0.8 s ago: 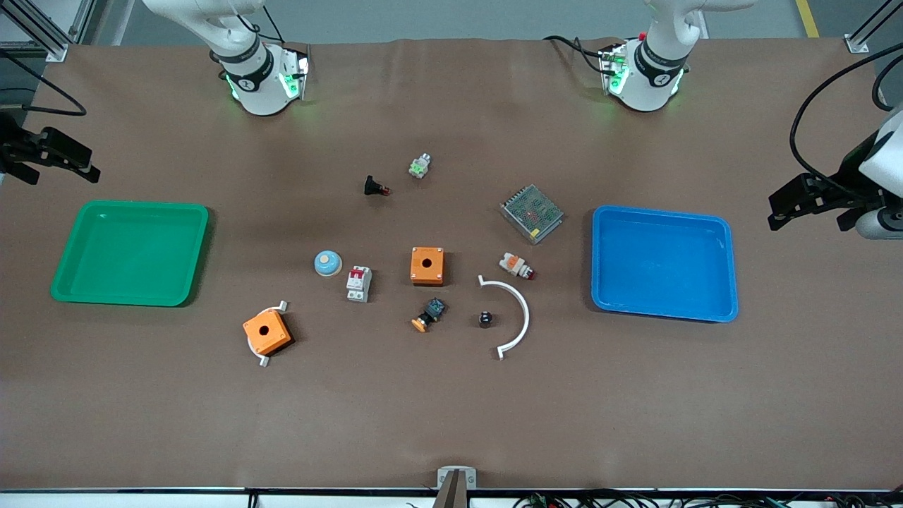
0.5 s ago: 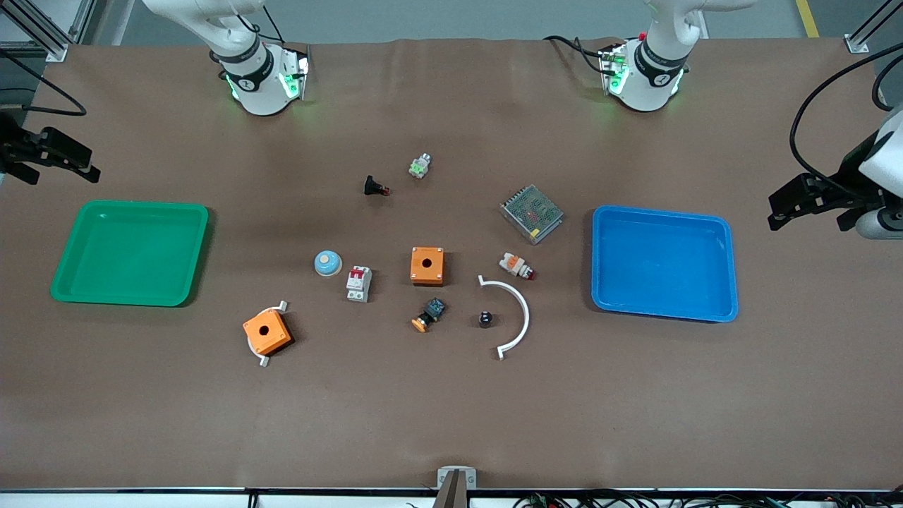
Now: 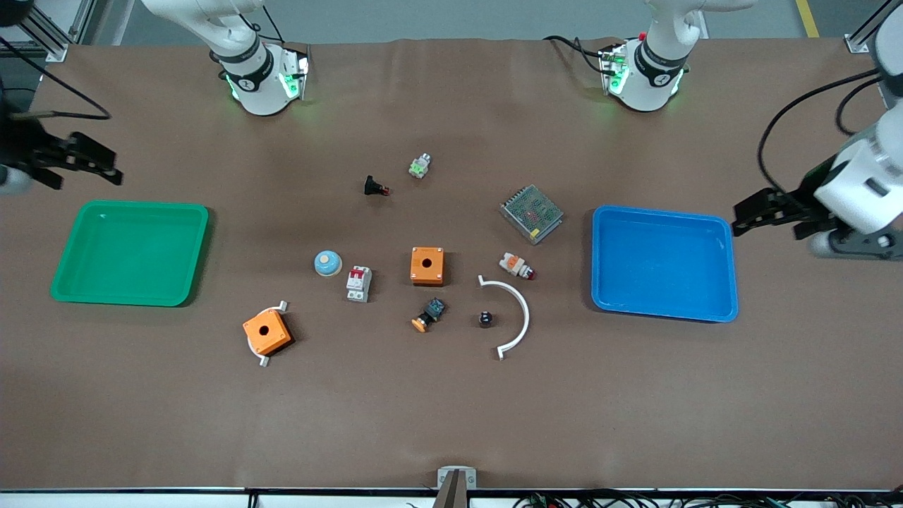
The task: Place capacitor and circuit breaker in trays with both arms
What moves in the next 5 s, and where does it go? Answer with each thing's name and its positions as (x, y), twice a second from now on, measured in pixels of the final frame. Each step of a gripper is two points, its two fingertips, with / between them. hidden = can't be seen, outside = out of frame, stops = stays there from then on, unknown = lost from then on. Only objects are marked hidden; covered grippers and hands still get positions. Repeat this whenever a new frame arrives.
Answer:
white and red circuit breaker: (358, 284) (358, 284) (358, 284) (358, 284) (358, 284) (336, 281) (260, 270) (184, 260) (164, 257) (162, 254) (156, 254)
robot's left gripper: (733, 232)/(790, 235) (620, 253)/(668, 255) (515, 295)/(558, 294) (478, 316)/(517, 314) (467, 322)/(504, 320) (471, 327)/(495, 325) (471, 325)/(490, 323) (473, 325)/(487, 324) (489, 323)/(503, 321) (558, 314)/(572, 310) (614, 292)/(629, 291)
robot's right gripper: (67, 185)/(122, 181) (224, 237)/(272, 233) (314, 270)/(353, 272) (338, 282)/(369, 286) (352, 283)/(367, 285) (331, 284)/(348, 286) (230, 262)/(248, 260) (152, 257)/(168, 251) (152, 260)/(166, 253) (159, 255)/(172, 248) (141, 256)/(156, 249)

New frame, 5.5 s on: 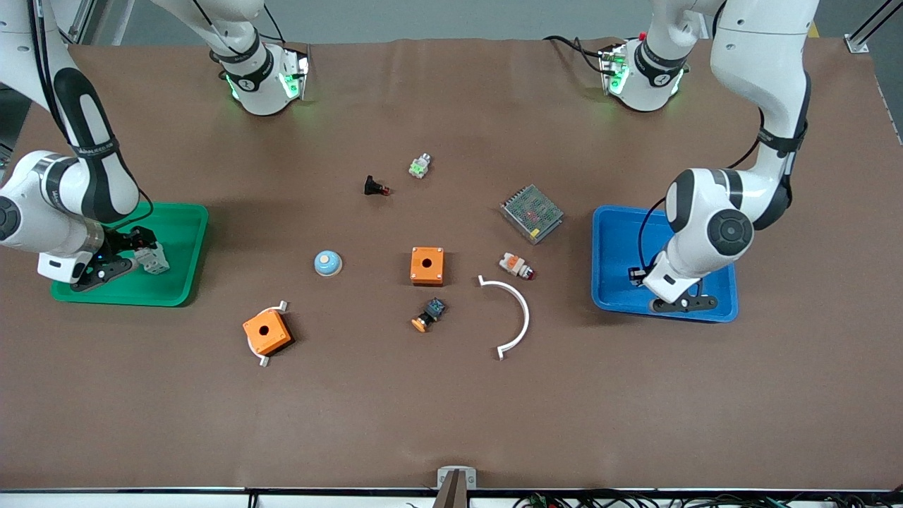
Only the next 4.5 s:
robot's left gripper: (638, 284)/(652, 283) (638, 279)/(654, 278) (636, 290)/(674, 289) (671, 293)/(716, 291) (703, 293)/(754, 290) (742, 255)/(796, 251) (737, 236)/(792, 233) (743, 214)/(801, 212) (761, 202)/(826, 206) (760, 205)/(826, 210)
robot's right gripper: (122, 260)/(152, 246) (116, 260)/(158, 249) (102, 228)/(153, 224) (44, 180)/(102, 177) (23, 163)/(84, 162) (31, 171)/(91, 169) (36, 175)/(95, 173) (44, 180)/(102, 178) stops

